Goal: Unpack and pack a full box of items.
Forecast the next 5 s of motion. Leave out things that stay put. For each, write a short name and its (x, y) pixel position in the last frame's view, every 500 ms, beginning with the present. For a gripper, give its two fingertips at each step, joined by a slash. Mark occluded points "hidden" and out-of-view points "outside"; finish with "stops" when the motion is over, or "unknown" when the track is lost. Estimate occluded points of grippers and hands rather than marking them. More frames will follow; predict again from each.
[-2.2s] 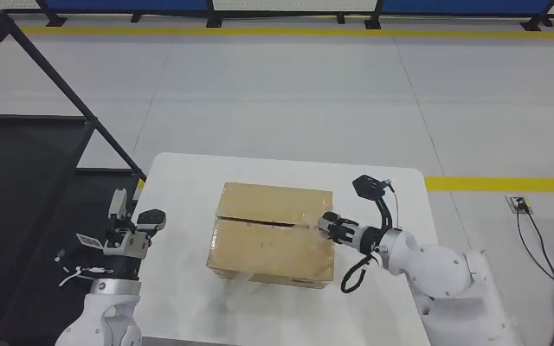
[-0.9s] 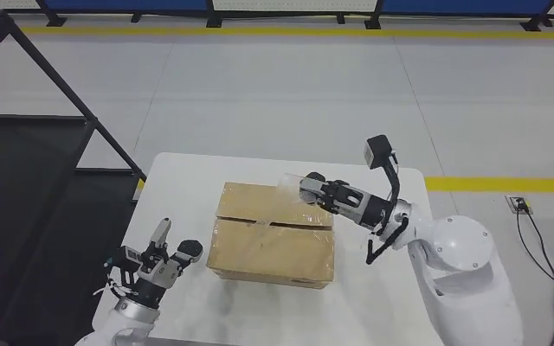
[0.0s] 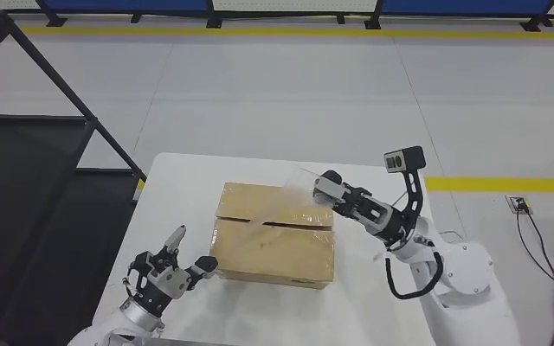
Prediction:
clear tape strip: (267, 211) (267, 213) (271, 215) (269, 207) (269, 204) (272, 210) (270, 216) (268, 214) (267, 208) (267, 202) (267, 195)
robot's left gripper: (215, 261)/(180, 225) (234, 254)/(208, 218) (232, 227)/(231, 226) (208, 200)/(208, 199) (194, 192)/(194, 191) (197, 198)/(197, 198) (198, 198)/(197, 198) (195, 194)/(195, 194) (202, 189)/(202, 188) (218, 160)/(218, 160) (227, 146)/(227, 146)
robot's right gripper: (315, 180)/(315, 180) (317, 183)/(317, 183) (314, 191)/(314, 191) (329, 203)/(321, 190) (344, 197)/(342, 187) (353, 177)/(356, 180) (354, 182)/(344, 191) (329, 213)/(332, 211) (326, 232)/(337, 216) (314, 247)/(336, 221) (308, 253)/(334, 225)

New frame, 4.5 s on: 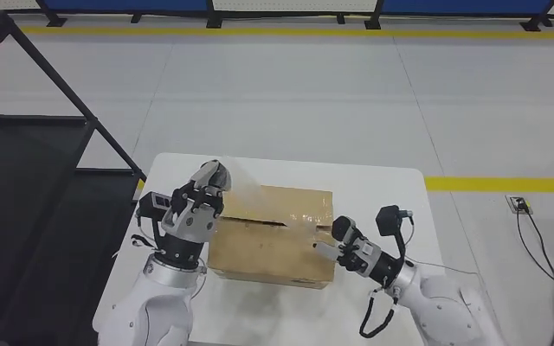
clear tape strip: (267, 202) (267, 195) (267, 188) (297, 168) (290, 162) (286, 159) (302, 153) (310, 146) (320, 143) (327, 142) (321, 136)
robot's left gripper: (218, 160)/(218, 160) (227, 146)/(227, 146) (237, 142)/(236, 142) (276, 86)/(275, 85) (288, 77)/(287, 76) (297, 72)/(296, 71) (310, 67)/(309, 66) (316, 56)/(315, 56) (330, 56)/(329, 55) (337, 56)/(336, 55) (319, 48)/(318, 47)
robot's right gripper: (314, 247)/(336, 221) (308, 253)/(334, 225) (309, 248)/(334, 221) (316, 236)/(343, 208) (318, 232)/(345, 204) (321, 246)/(338, 215) (317, 254)/(327, 222) (303, 238)/(305, 231) (299, 231)/(302, 223) (302, 226)/(306, 214) (306, 222)/(306, 222)

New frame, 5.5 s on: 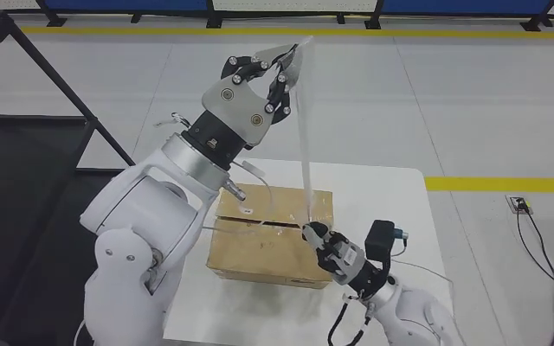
clear tape strip: (305, 134) (303, 126) (301, 119) (306, 120) (312, 122) (317, 124) (318, 119) (298, 132) (278, 144) (261, 156) (256, 166)
robot's left gripper: (299, 47)/(299, 47) (295, 48)/(294, 47) (300, 39)/(299, 38) (310, 40)/(309, 39) (318, 43)/(317, 42) (319, 49)/(318, 48) (309, 40)/(308, 39) (306, 32)/(305, 31) (285, 77)/(224, 36) (208, 125)/(122, 98) (190, 157)/(109, 155)
robot's right gripper: (303, 225)/(303, 225) (297, 238)/(326, 213) (294, 253)/(330, 216) (314, 233)/(342, 205) (293, 241)/(339, 207) (285, 229)/(335, 200) (310, 204)/(313, 202) (309, 209)/(309, 209) (325, 189)/(325, 189) (332, 175)/(333, 175) (324, 175)/(325, 175)

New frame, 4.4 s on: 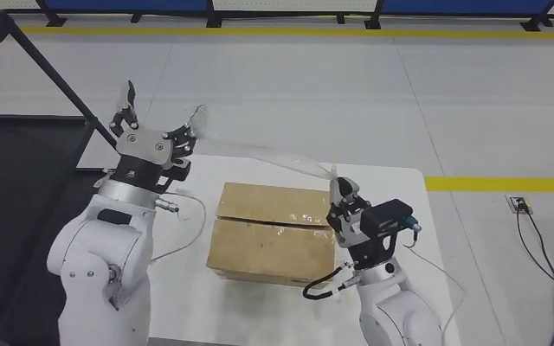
clear tape strip: (262, 154) (257, 164) (252, 172) (244, 177) (237, 183) (239, 190) (245, 197) stops
robot's left gripper: (216, 116)/(128, 84) (189, 150)/(107, 146) (184, 182)/(110, 184) (182, 197)/(117, 202) (189, 208)/(129, 212) (187, 223)/(130, 225) (185, 231)/(127, 235) (199, 234)/(150, 223) (175, 229)/(116, 231) (159, 230)/(117, 219) (160, 232)/(118, 220)
robot's right gripper: (332, 177)/(333, 177) (325, 175)/(325, 175) (315, 172)/(316, 172) (288, 171)/(288, 171) (285, 171)/(286, 170) (282, 174)/(282, 174) (294, 180)/(295, 180) (294, 185)/(294, 185) (292, 185)/(292, 185) (288, 182)/(288, 182) (286, 182)/(286, 181)

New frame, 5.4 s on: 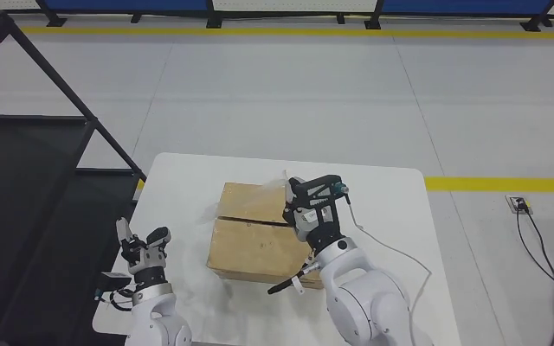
clear tape strip: (245, 196) (245, 196) (245, 197) (246, 198) (246, 200) (246, 202) (248, 202) (258, 206) (264, 209) (267, 211) (270, 214)
robot's left gripper: (160, 232)/(118, 220) (160, 232)/(118, 220) (161, 232)/(119, 220) (156, 243)/(133, 221) (179, 236)/(168, 211) (198, 225)/(189, 204) (187, 213)/(187, 213) (188, 219)/(188, 219) (197, 220)/(197, 219) (201, 220)/(201, 220) (206, 221)/(206, 221)
robot's right gripper: (286, 182)/(286, 181) (286, 182)/(286, 181) (286, 182)/(287, 182) (288, 185)/(289, 184) (288, 188)/(288, 187) (289, 190)/(289, 190) (297, 187)/(297, 187) (315, 195)/(315, 195) (323, 202)/(324, 202) (328, 204)/(328, 204) (330, 208)/(331, 208)

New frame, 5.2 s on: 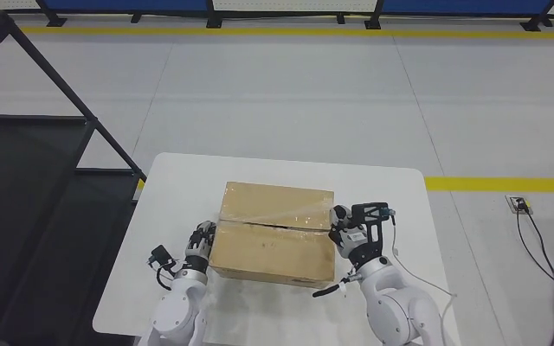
robot's left gripper: (208, 222)/(208, 221) (208, 235)/(196, 212) (172, 225)/(141, 204) (193, 204)/(179, 192) (185, 194)/(185, 193) (202, 194)/(202, 194) (216, 196)/(217, 196) (229, 202)/(229, 202) (228, 208)/(228, 208) stops
robot's right gripper: (330, 208)/(331, 208) (329, 207)/(329, 207) (329, 207)/(329, 207) (327, 208)/(328, 207) (326, 206)/(326, 206) (325, 207)/(325, 207) (325, 210)/(326, 210) (325, 212)/(325, 212) (322, 214)/(333, 212) (323, 216)/(340, 213) (335, 219)/(357, 217)

